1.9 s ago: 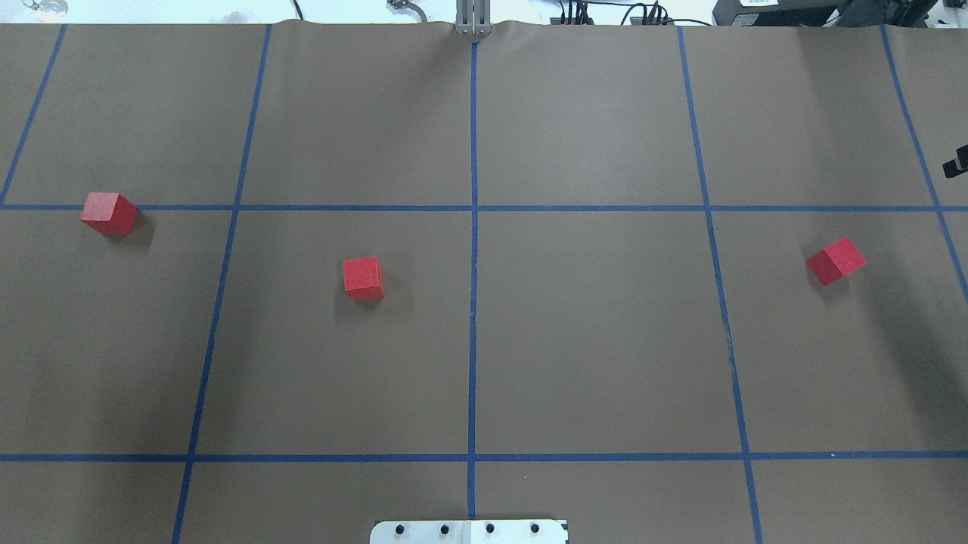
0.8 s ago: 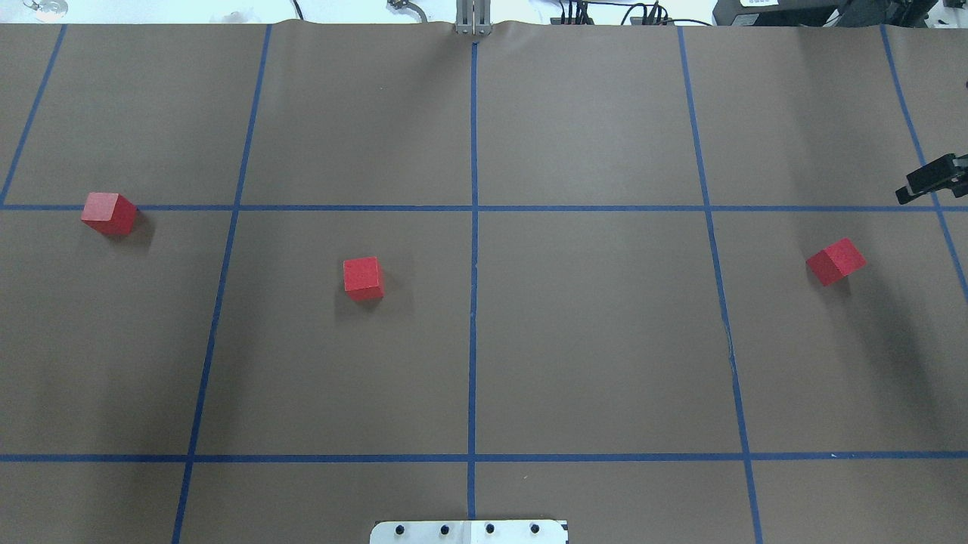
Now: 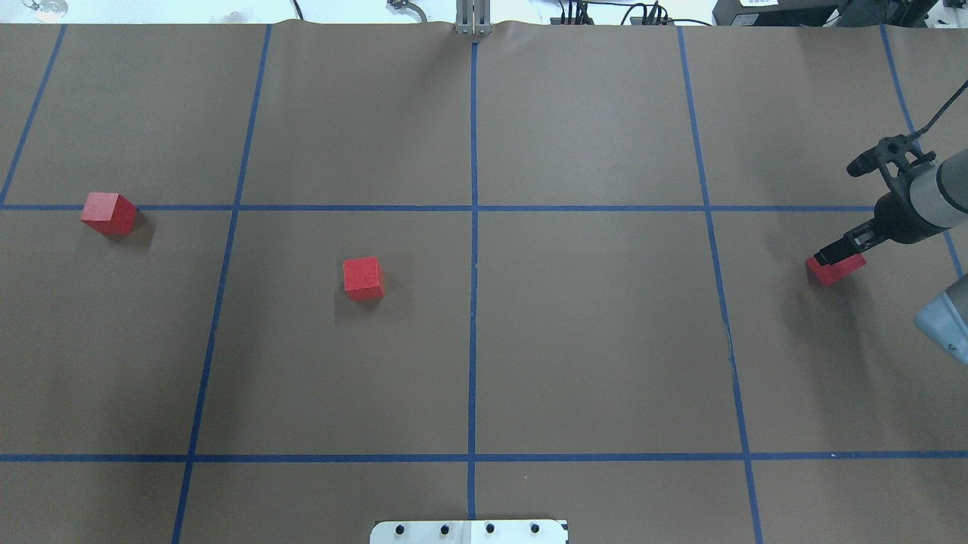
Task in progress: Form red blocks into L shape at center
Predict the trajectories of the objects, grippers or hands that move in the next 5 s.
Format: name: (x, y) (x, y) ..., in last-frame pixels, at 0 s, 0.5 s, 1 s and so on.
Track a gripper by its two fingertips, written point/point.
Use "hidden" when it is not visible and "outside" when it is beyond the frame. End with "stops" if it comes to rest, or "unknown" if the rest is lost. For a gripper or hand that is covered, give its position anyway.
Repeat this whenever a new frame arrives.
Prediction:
red block: (835, 261) (835, 261) (745, 254) (647, 247) (557, 274) (470, 313) (461, 328) (466, 338) stops
robot's left gripper: outside outside outside outside outside outside outside outside outside outside outside/(48, 203)
robot's right gripper: (823, 258)/(863, 236) (823, 269)/(858, 250) (804, 258)/(828, 248) (654, 239)/(682, 240) (495, 278)/(526, 282) (444, 317)/(477, 320) (450, 335)/(483, 338) (455, 342)/(487, 344) (456, 340)/(493, 342) (483, 299)/(543, 307) (570, 240)/(630, 246)

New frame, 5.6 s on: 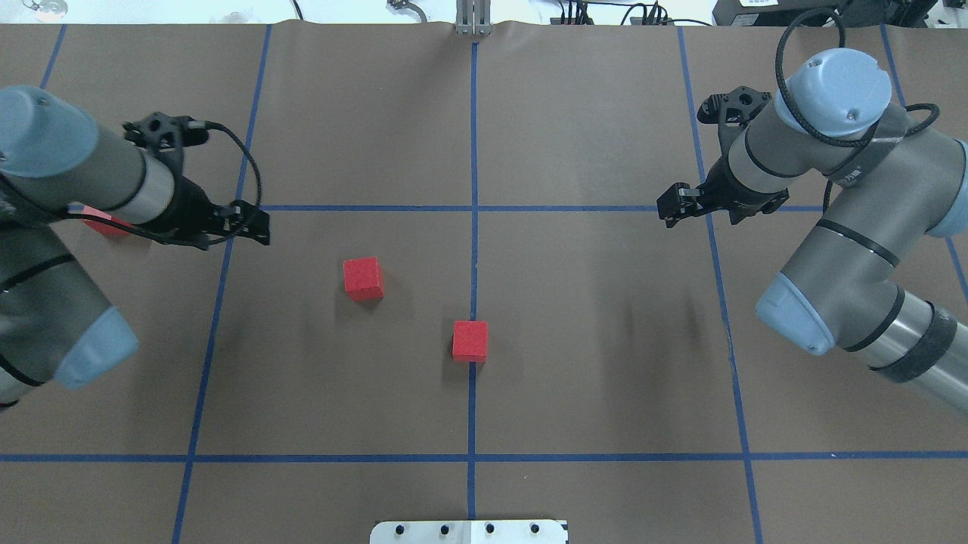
red block: (363, 278) (363, 278) (363, 278) (367, 275) (381, 263) (408, 258) (454, 266) (470, 282) (471, 291) (469, 293) (470, 300)
robot's left gripper: (210, 243)/(267, 239) (315, 288)/(372, 286) (343, 291)/(400, 290) (339, 289)/(394, 288) (355, 279)/(387, 277) (402, 255)/(435, 253) (448, 268)/(481, 266) (460, 291)/(493, 290) (460, 297)/(492, 296) stops
robot's right gripper: (670, 222)/(729, 219) (692, 226)/(751, 222) (695, 228)/(754, 225) (695, 228)/(753, 224) (696, 229)/(754, 225) (699, 229)/(757, 225) stops

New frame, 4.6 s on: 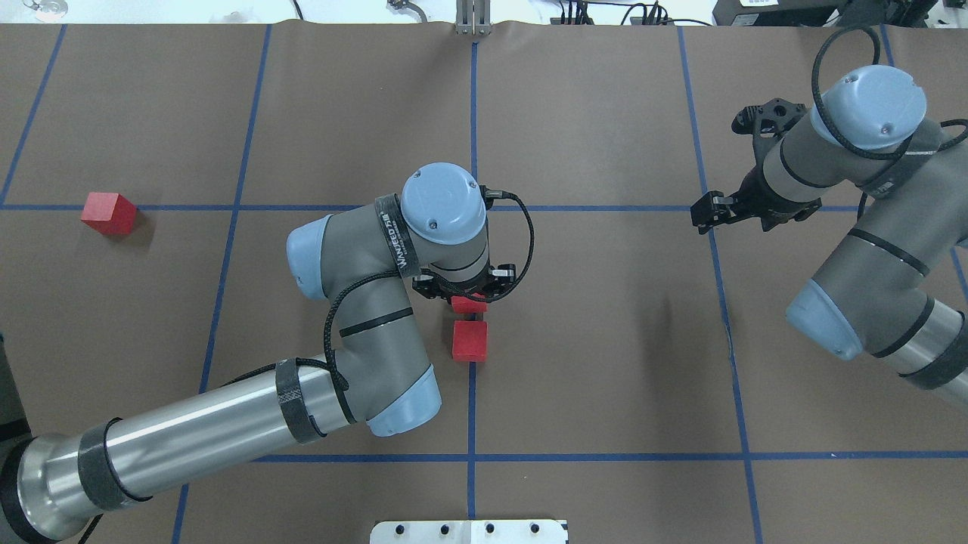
robot's left gripper: (457, 299)/(490, 298) (459, 307)/(492, 306) (460, 309)/(493, 308) (459, 310)/(493, 309) (456, 311)/(489, 310) (455, 313)/(489, 312) (442, 304)/(502, 298) (314, 282)/(379, 285) (158, 207)/(218, 222) (120, 194)/(174, 209) (86, 192)/(138, 208)

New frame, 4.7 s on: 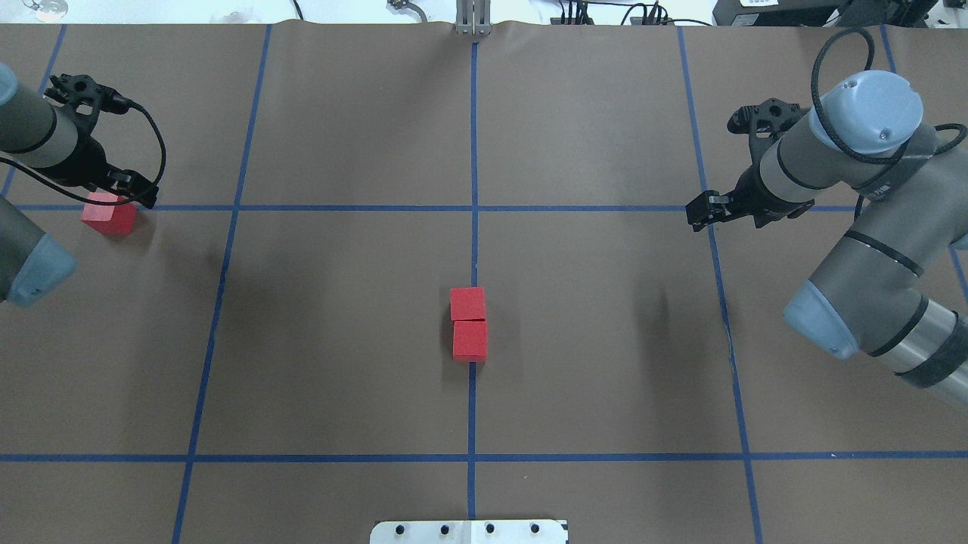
red block: (109, 213) (109, 213) (110, 213) (118, 213) (190, 217) (263, 222) (320, 238) (366, 264) (407, 287) (420, 296) (429, 304)
robot's left gripper: (100, 189)/(153, 205) (80, 197)/(133, 212) (80, 204)/(129, 215) (105, 209)/(136, 215) (169, 183)/(201, 180) (243, 208)/(274, 190) (342, 265)/(362, 236) (381, 296)/(389, 262) (409, 308)/(410, 275) (426, 317)/(425, 285) (431, 326)/(429, 293)

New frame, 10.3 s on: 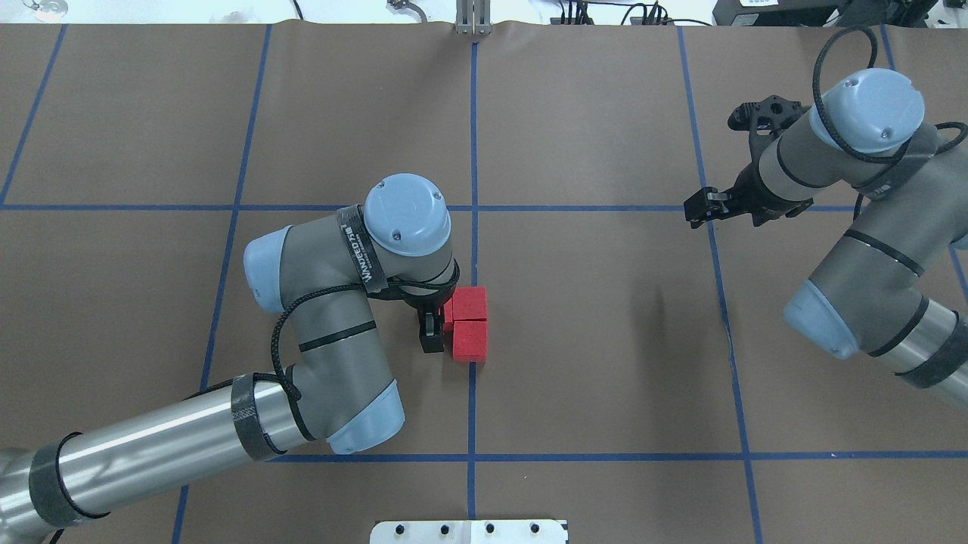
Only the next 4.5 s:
robot's left gripper: (438, 339)/(437, 284) (418, 346)/(426, 289) (296, 362)/(334, 306) (157, 305)/(218, 267) outside/(41, 232) outside outside outside outside outside
robot's right gripper: (696, 223)/(753, 220) (701, 216)/(758, 214) (751, 179)/(810, 181) (883, 161)/(944, 161) outside outside outside outside outside outside

